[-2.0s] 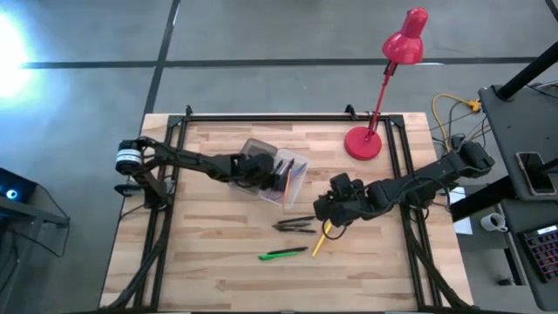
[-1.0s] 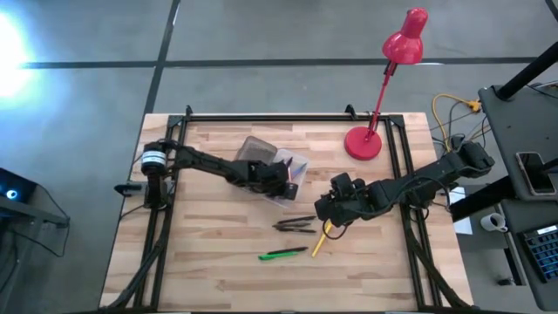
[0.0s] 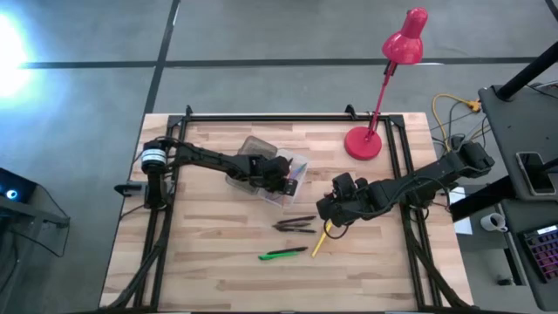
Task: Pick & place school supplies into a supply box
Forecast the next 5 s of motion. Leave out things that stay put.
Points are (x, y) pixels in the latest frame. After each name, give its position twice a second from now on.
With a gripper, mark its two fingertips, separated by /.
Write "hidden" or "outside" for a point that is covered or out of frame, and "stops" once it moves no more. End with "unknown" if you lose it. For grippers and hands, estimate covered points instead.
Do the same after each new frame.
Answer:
yellow pen: (322, 239) (322, 239) (322, 239) (322, 239) (322, 239) (321, 239) (320, 238) (318, 234) (315, 220) (313, 206) (302, 189)
robot's left gripper: (284, 189)/(288, 190) (288, 183)/(289, 183) (280, 182)/(282, 183) (293, 180)/(296, 184) (292, 197)/(296, 202) (291, 200)/(295, 204) (279, 199)/(283, 202) (257, 191)/(261, 192) (258, 192)/(261, 193) (255, 193)/(259, 194) (252, 201)/(256, 202)
robot's right gripper: (325, 195)/(332, 192) (326, 195)/(332, 192) (327, 195)/(334, 192) (332, 217)/(335, 209) (336, 241)/(331, 232) (331, 247)/(324, 237) (328, 243)/(321, 234) (321, 237)/(315, 229) (322, 237)/(320, 233) (324, 216)/(323, 216) (299, 177)/(298, 176)

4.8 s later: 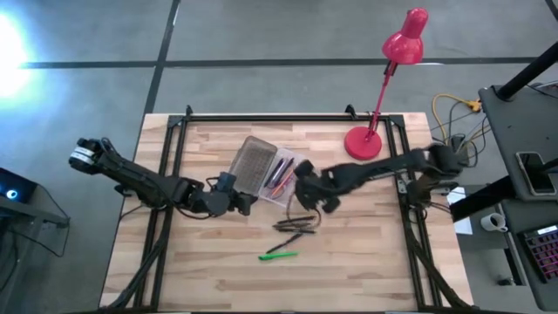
yellow pen: (306, 194) (295, 180) stops
green pen: (278, 256) (278, 256) (278, 256) (278, 256) (278, 256) (277, 254) (275, 253) (274, 251) (275, 250) (283, 222) (291, 193)
robot's left gripper: (253, 197)/(257, 198) (249, 202)/(253, 203) (251, 222)/(254, 226) (268, 252)/(269, 259) (277, 258)/(277, 265) (274, 254)/(274, 261) (273, 248)/(274, 253) (268, 248)/(268, 253) (270, 249)/(270, 250) (279, 209)/(279, 210) (279, 172)/(279, 172)
robot's right gripper: (308, 187)/(307, 187) (294, 176)/(291, 173) (298, 187)/(296, 177) (313, 216)/(314, 206) (324, 229)/(327, 219) (324, 228)/(327, 219) (323, 227)/(327, 218) (324, 227)/(327, 217) (324, 226)/(328, 217) (337, 210)/(345, 204) (339, 207)/(347, 202)

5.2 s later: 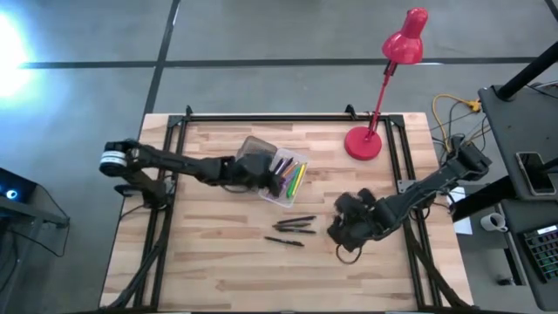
slim black pen: (296, 220) (296, 220) (296, 220) (296, 220) (296, 219) (294, 209) (288, 183) stops
robot's left gripper: (285, 179)/(285, 179) (274, 229)/(274, 229) (269, 229)/(269, 229) (267, 229)/(267, 229) (267, 229)/(267, 229) (262, 223)/(262, 223) (248, 207)/(248, 207) (246, 208)/(246, 208) (257, 237)/(257, 237) (275, 246)/(274, 254) (283, 236)/(282, 245)
robot's right gripper: (334, 216)/(340, 209) (321, 226)/(321, 216) (308, 220)/(308, 214) (299, 223)/(299, 217) (298, 225)/(298, 219) (301, 212)/(301, 212) (284, 179)/(285, 180) (277, 179)/(282, 179) (310, 211)/(315, 201) (329, 228)/(334, 217) (344, 242)/(350, 232)

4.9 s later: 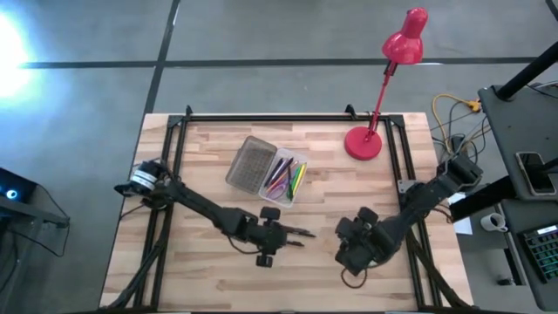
black pen: (284, 242) (284, 242) (284, 242) (284, 234) (282, 193) (286, 168) (286, 175) stops
robot's left gripper: (283, 237)/(282, 246) (280, 238)/(278, 247) (280, 236)/(279, 244) (277, 241)/(277, 242) (283, 192)/(283, 192) (281, 175)/(281, 175) (278, 169)/(284, 171) (282, 196)/(287, 202) (271, 215)/(275, 221) (261, 213)/(265, 219) (243, 205)/(247, 209)
robot's right gripper: (341, 240)/(347, 229) (347, 243)/(354, 234) (347, 242)/(354, 232) (348, 243)/(355, 233) (353, 220)/(364, 216) (352, 217)/(363, 213) (353, 217)/(363, 212) (326, 245)/(330, 234) (318, 242)/(320, 231) (311, 243)/(312, 234) (299, 246)/(301, 238)

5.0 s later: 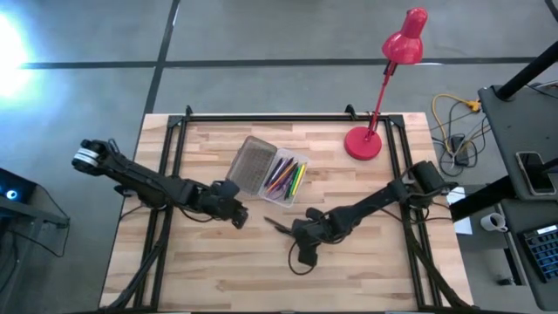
black click pen: (293, 234) (292, 236) (293, 210) (293, 192) (290, 188) (287, 183) stops
gray pen: (281, 226) (280, 225) (280, 225) (280, 225) (280, 225) (280, 225) (280, 226) (280, 227) (277, 228) (278, 215) (284, 185)
robot's left gripper: (243, 205)/(247, 209) (243, 197)/(247, 201) (245, 197)/(250, 202) (247, 197)/(252, 201) (249, 198)/(253, 203) (264, 219)/(263, 228) (279, 224)/(275, 231) (281, 219)/(278, 227) (279, 224)/(275, 230) (275, 229)/(275, 229) (295, 201)/(295, 201)
robot's right gripper: (299, 246)/(301, 238) (303, 241)/(303, 241) (304, 232)/(304, 231) (285, 185)/(285, 185) (275, 185)/(282, 185) (305, 221)/(309, 211) (332, 238)/(337, 228) (339, 242)/(346, 233) (339, 242)/(346, 233) (339, 242)/(346, 232) (340, 228)/(350, 223)

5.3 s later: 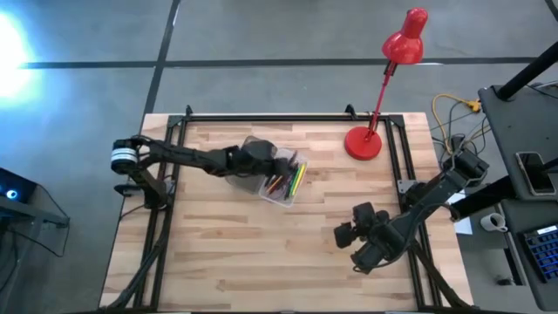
clear plastic supply box: (268, 172) (268, 172) (268, 172) (268, 172) (268, 172) (268, 172) (272, 172) (277, 172) (279, 173) stops
orange pencil: (282, 178) (282, 178) (282, 178) (282, 178) (282, 178) (282, 178) (287, 178) (292, 179) (293, 179) (293, 179) (297, 181)
yellow pen: (299, 180) (299, 180) (299, 180) (299, 180) (299, 180) (299, 180) (303, 181) (308, 182) (310, 182) stops
green pen: (294, 181) (294, 181) (294, 181) (294, 181) (294, 181) (294, 181) (299, 182) (304, 183) (305, 183) stops
black pen: (286, 178) (286, 178) (286, 178) (286, 178) (286, 178) (286, 178) (290, 178) (295, 179) (296, 180) stops
slim black pen: (290, 182) (290, 182) (290, 182) (290, 182) (290, 182) (290, 182) (295, 183) (300, 184) (302, 184) stops
black click pen: (285, 181) (285, 181) (285, 181) (285, 181) (285, 181) (285, 181) (289, 181) (294, 182) (296, 182) stops
gray pen: (287, 167) (285, 170) (284, 173) (283, 174) (283, 174) (283, 174) (288, 174) (292, 174) (294, 174) (294, 174) (299, 176)
robot's left gripper: (291, 169)/(292, 169) (282, 170)/(284, 170) (276, 165)/(282, 166) (234, 152)/(240, 152) (228, 157)/(229, 157) (227, 159)/(227, 159) (238, 164)/(238, 164) (248, 151)/(248, 151) (240, 159)/(240, 159) (243, 157)/(243, 157) (252, 160)/(252, 160)
robot's right gripper: (343, 224)/(353, 221) (342, 221)/(352, 217) (342, 221)/(352, 217) (325, 214)/(334, 209) (316, 207)/(323, 203) (317, 198)/(322, 196) stops

